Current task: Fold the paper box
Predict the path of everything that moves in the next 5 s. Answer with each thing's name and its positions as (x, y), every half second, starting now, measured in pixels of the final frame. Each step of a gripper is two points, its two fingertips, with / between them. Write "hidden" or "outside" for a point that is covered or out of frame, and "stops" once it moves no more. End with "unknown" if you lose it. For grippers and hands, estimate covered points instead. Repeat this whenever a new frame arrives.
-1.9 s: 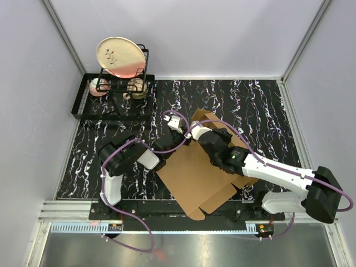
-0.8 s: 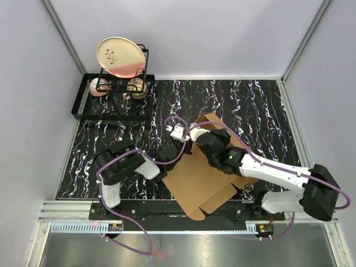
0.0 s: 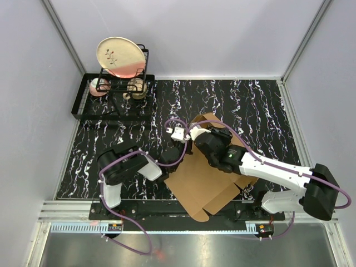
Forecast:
brown cardboard box: (209, 167) (211, 169) (211, 171) (211, 171) (210, 172) (210, 172) (210, 172) (210, 172) (210, 172) (204, 169) (201, 167)
robot's left gripper: (193, 135)/(193, 135) (196, 136)/(196, 136) (199, 137)/(199, 137) (193, 138)/(193, 138) (191, 139)/(191, 139) (192, 140)/(192, 140) (192, 140)/(192, 140) (191, 140)/(191, 140) (189, 140)/(189, 140) (177, 136)/(177, 136) (174, 134)/(174, 134)
robot's right gripper: (223, 133)/(226, 128) (220, 132)/(224, 127) (214, 130)/(219, 125) (217, 119)/(224, 116) (216, 124)/(223, 122) (215, 126)/(222, 124) (217, 124)/(226, 122) (222, 131)/(231, 129) (223, 132)/(232, 130) (217, 127)/(226, 125) (217, 125)/(226, 122)

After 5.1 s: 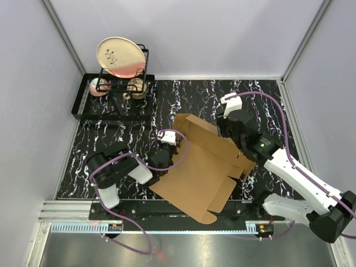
robot's left gripper: (174, 134)/(174, 134) (175, 135)/(175, 135) (175, 135)/(175, 135) (175, 136)/(175, 136) (175, 136)/(175, 136) (176, 138)/(176, 138) (179, 140)/(179, 140) (181, 141)/(181, 141) (188, 143)/(193, 144) (179, 144)/(189, 146) (161, 140)/(174, 143)
robot's right gripper: (218, 123)/(227, 120) (212, 131)/(220, 126) (211, 138)/(216, 134) (217, 133)/(221, 129) (220, 128)/(223, 126) (220, 129)/(221, 128) (220, 130)/(221, 130) (221, 134)/(221, 133) stops

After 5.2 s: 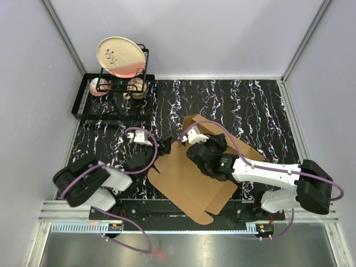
robot's left gripper: (158, 135)/(171, 136) (173, 131)/(185, 132) (178, 132)/(189, 134) (183, 134)/(194, 138) (188, 130)/(199, 135) (186, 126)/(198, 132) (187, 121)/(198, 128) (190, 122)/(200, 129) (197, 124)/(201, 129) (198, 126)/(198, 127) (195, 121)/(204, 129)

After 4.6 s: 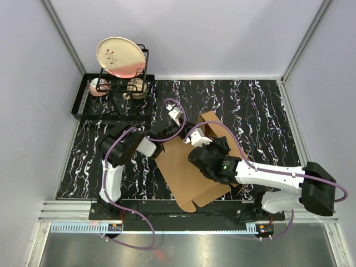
brown cardboard box: (201, 163) (201, 161) (201, 160) (204, 160) (208, 160) (211, 159) (209, 159) (205, 159) stops
robot's left gripper: (195, 124)/(200, 129) (197, 121)/(205, 129) (190, 126)/(198, 131) (177, 133)/(189, 137) (176, 141)/(189, 144) (171, 148)/(184, 149) (157, 162)/(170, 159) (146, 167)/(163, 166) (138, 165)/(155, 165) stops
robot's right gripper: (224, 137)/(224, 137) (223, 137)/(223, 137) (223, 137)/(223, 137) (218, 139)/(222, 136) (215, 134)/(221, 130) (234, 111)/(244, 110) (243, 106)/(252, 109) (231, 99)/(239, 102) (230, 104)/(237, 104) (222, 111)/(227, 110) (220, 106)/(226, 106)

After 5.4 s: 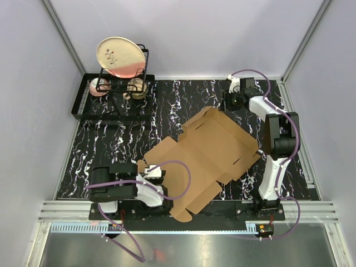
brown cardboard box: (203, 159) (203, 159) (187, 147) (199, 151) (211, 155) (217, 159) (216, 162) (216, 163) (220, 165) (221, 166) (224, 169)
robot's left gripper: (136, 165)/(154, 166) (136, 166)/(154, 166) (137, 161)/(156, 161) (133, 153)/(152, 148) (129, 152)/(149, 145) (141, 143)/(159, 135) (142, 118)/(161, 105) (127, 59)/(153, 56) (163, 111)/(176, 119) (182, 134)/(192, 139) (187, 127)/(197, 134)
robot's right gripper: (220, 109)/(225, 108) (219, 115)/(222, 115) (214, 107)/(214, 107) (210, 99)/(210, 99) (210, 115)/(210, 115) (213, 115)/(213, 115) (217, 115)/(217, 115) (216, 117)/(216, 117) (218, 120)/(218, 120) (220, 120)/(220, 120) (222, 123)/(222, 123)

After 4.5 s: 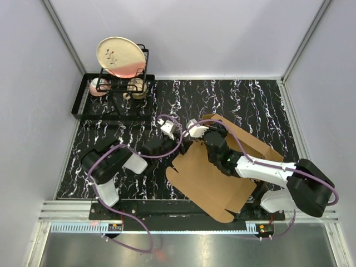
brown cardboard box: (221, 166) (224, 169) (225, 169) (226, 170) (226, 170) (225, 168) (226, 167) (228, 167) (229, 168) (226, 169) (218, 170)
robot's left gripper: (181, 134)/(192, 140) (186, 127)/(196, 133) (195, 123)/(205, 130) (194, 122)/(206, 127) (200, 127)/(211, 136) (208, 124)/(219, 134) (215, 126)/(222, 134) (220, 127)/(226, 134) (225, 131)/(225, 131) (211, 136)/(211, 136) (197, 138)/(197, 138)
robot's right gripper: (220, 120)/(220, 120) (222, 123)/(222, 123) (225, 124)/(225, 124) (225, 126)/(225, 126) (225, 126)/(225, 126) (227, 126)/(227, 126) (228, 127)/(228, 127) (230, 128)/(230, 128) (232, 129)/(232, 129) (219, 128)/(219, 128) (207, 126)/(207, 126)

